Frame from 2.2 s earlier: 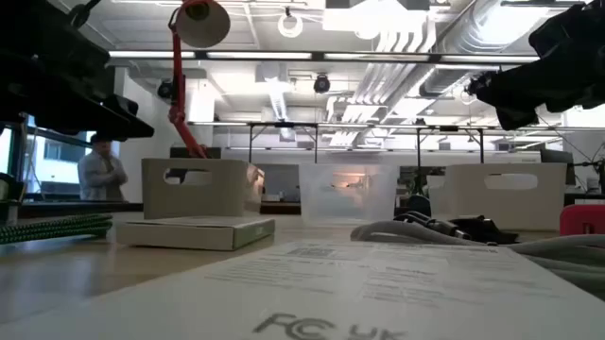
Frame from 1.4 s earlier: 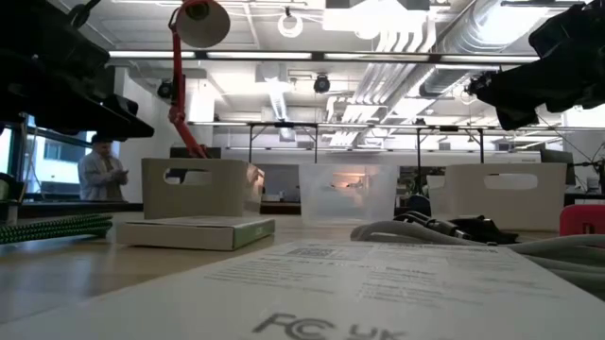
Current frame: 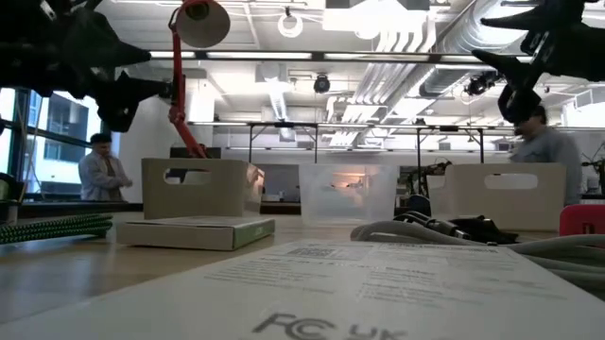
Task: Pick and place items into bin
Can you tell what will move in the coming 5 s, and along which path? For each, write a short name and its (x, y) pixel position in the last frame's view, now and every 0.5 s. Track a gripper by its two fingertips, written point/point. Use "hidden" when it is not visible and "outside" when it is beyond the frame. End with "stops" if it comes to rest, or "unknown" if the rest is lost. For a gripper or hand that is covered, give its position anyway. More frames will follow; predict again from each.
robot's left gripper: (168, 73)/(154, 46) (152, 60)/(133, 21) (139, 33)/outside outside outside outside outside outside outside outside (155, 91)/(154, 91)
robot's right gripper: (478, 24)/(468, 50) outside/(486, 12) outside outside/(490, 4) outside outside outside outside outside outside outside

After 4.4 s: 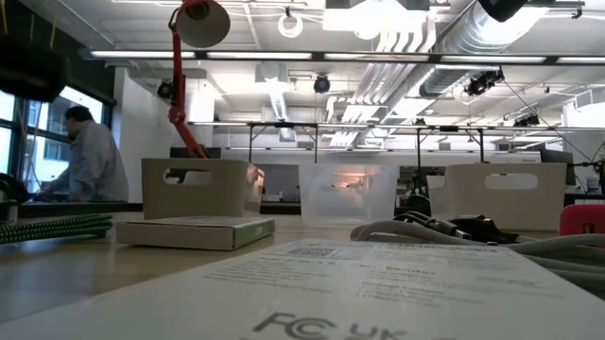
thin dark coiled cable: hidden hidden (218, 114) (210, 138) (199, 169) hidden hidden hidden hidden hidden hidden
robot's left gripper: outside (135, 83)/(135, 83) (199, 113)/(199, 113) (219, 156)/(219, 156) (213, 161)/(213, 162) (227, 148)/(228, 146) (220, 58)/(205, 45) (159, 44)/(145, 29) (104, 16)/outside (40, 80)/(35, 52) (62, 139)/(79, 120)
robot's right gripper: outside outside outside outside outside outside outside outside/(464, 2) outside outside outside

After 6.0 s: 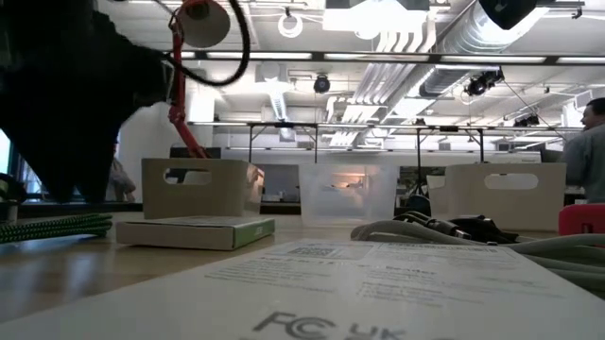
robot's left gripper: (71, 179)/(99, 178) (49, 215)/(73, 222) (36, 217)/(54, 221) (31, 214)/(46, 215) (39, 216)/(52, 220) (44, 216)/(52, 219) (45, 217)/(51, 219) (45, 217)/(51, 219) (54, 188)/(58, 189) (53, 184)/(57, 187) (51, 199)/(62, 205)

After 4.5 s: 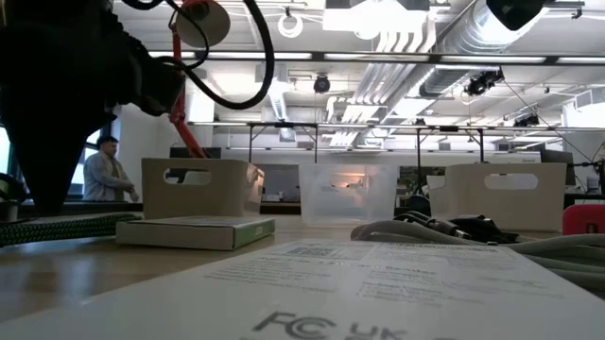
green braided cable: (63, 230) (63, 230) (63, 230) (70, 230) (81, 199) (92, 161) (132, 125) (216, 92) (214, 126) (211, 146) (211, 165)
small white and green box: (196, 232) (196, 232) (196, 232) (231, 232) (238, 232) stops
robot's left gripper: (53, 184)/(57, 187) (51, 199)/(62, 205) (55, 219)/(61, 223) (60, 221)/(61, 221) (63, 212)/(63, 212) (74, 192)/(75, 192) (184, 79)/(184, 79) (233, 84)/(234, 84) (236, 115)/(237, 115) (222, 148)/(223, 148) (223, 147)/(226, 149)
robot's right gripper: outside outside outside outside outside/(494, 2) outside/(494, 2) outside/(493, 3) outside/(494, 3) outside/(496, 6) outside/(491, 10) outside/(491, 10)

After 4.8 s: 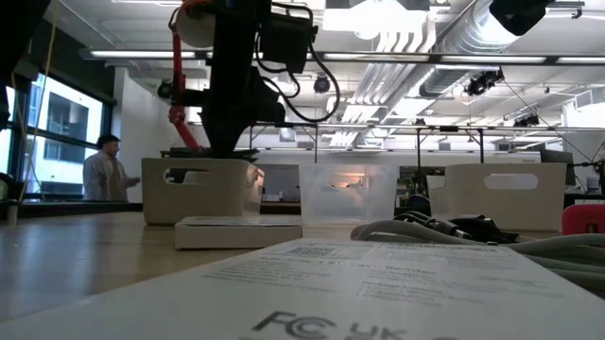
green braided cable: (210, 155) (212, 168) hidden hidden hidden hidden hidden hidden hidden hidden hidden
black bundled cable: (454, 230) (454, 230) (454, 230) (454, 230) (454, 230) (454, 230) (454, 230) (454, 230) (454, 230) (436, 231) (406, 231)
robot's left gripper: (222, 148)/(223, 148) (220, 146)/(230, 150) (263, 91)/(261, 88) (253, 40)/(235, 44) outside outside outside outside outside outside outside
robot's right gripper: outside/(491, 10) outside/(491, 10) outside/(489, 14) (451, 16)/(449, 36) (444, 46)/(445, 63) (477, 44)/(475, 64) (464, 100)/(468, 119) (419, 146)/(441, 174) (448, 196)/(468, 217) (407, 206)/(425, 229) (334, 164)/(349, 190)

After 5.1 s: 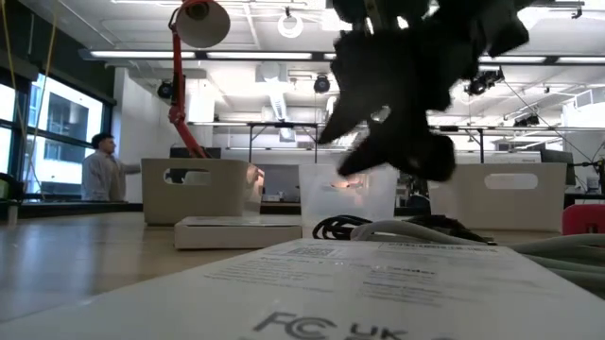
black bundled cable: (399, 230) (399, 230) (399, 230) (399, 230) (399, 230) (399, 230) (399, 230) (394, 223) (366, 187) (339, 151) (318, 122)
robot's left gripper: outside outside (287, 18)/(271, 13) (356, 53)/(342, 49) (389, 122)/(376, 123) (381, 164)/(367, 169) (384, 199)/(368, 207) (377, 217)/(368, 222) (391, 185)/(390, 186) (364, 113)/(364, 113) (302, 101)/(302, 101)
robot's right gripper: (320, 140)/(334, 168) (379, 14)/(381, 38) (482, 10)/(478, 28) (511, 11)/(502, 28) (532, 2)/(519, 23) outside/(513, 20) outside/(513, 20) outside/(513, 20) outside/(513, 20) stops

